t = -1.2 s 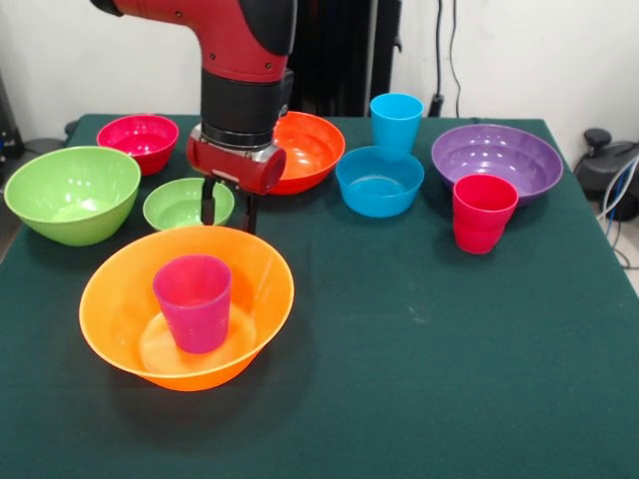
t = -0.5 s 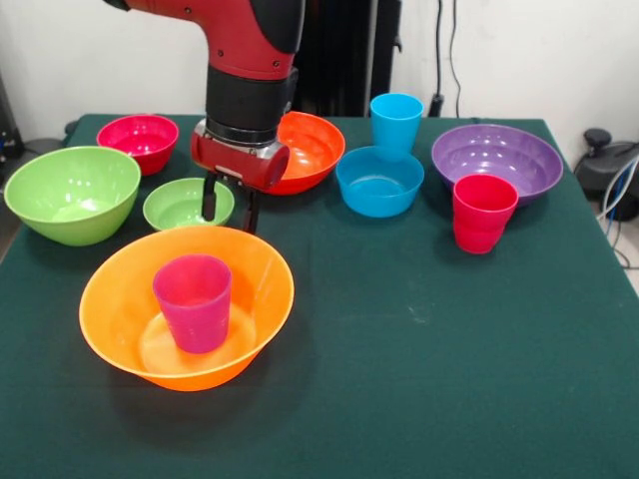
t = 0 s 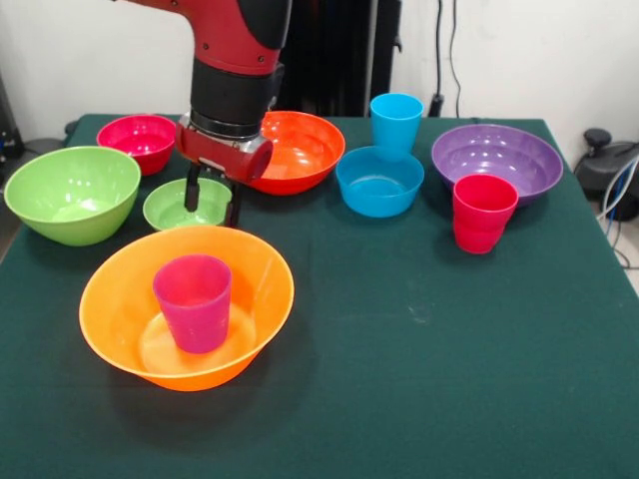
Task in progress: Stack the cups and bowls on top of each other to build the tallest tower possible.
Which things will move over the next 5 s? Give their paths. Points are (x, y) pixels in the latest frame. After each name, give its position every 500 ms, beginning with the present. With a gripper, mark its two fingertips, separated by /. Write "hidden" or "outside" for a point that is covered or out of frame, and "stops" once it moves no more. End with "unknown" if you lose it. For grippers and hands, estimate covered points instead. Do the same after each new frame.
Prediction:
small green bowl: (189, 210) (184, 207) (186, 205) (182, 205) (175, 201) (164, 155) (153, 107) (132, 76) (74, 53) (21, 108) (3, 192)
gripper: (227, 226)/(199, 213) (225, 225)/(197, 212) (239, 239)/(212, 226) (217, 231)/(216, 230) (211, 229)/(211, 229) (200, 182)/(200, 182) (197, 131)/(197, 131) (180, 105)/(180, 105) (124, 80)/(124, 80) (32, 121)/(32, 121) (25, 222)/(25, 222)

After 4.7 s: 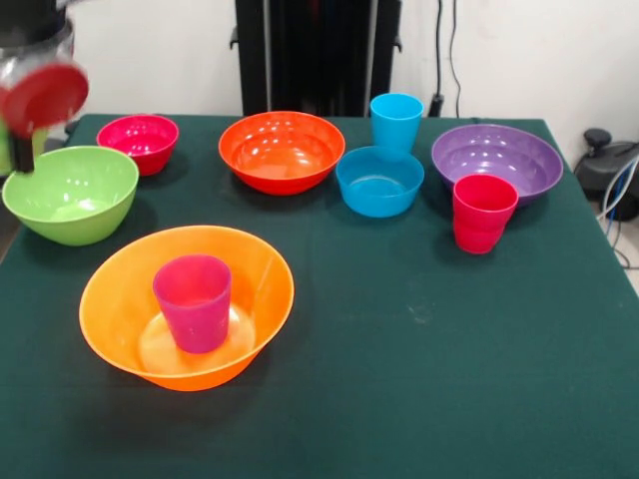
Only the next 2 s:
small green bowl: (4, 142) (3, 226) (23, 240) (24, 227) (10, 208)
gripper: (17, 166)/(17, 166) (30, 244)/(30, 244) (75, 281)/(75, 281) (78, 274)/(78, 274) (46, 245)/(46, 245)

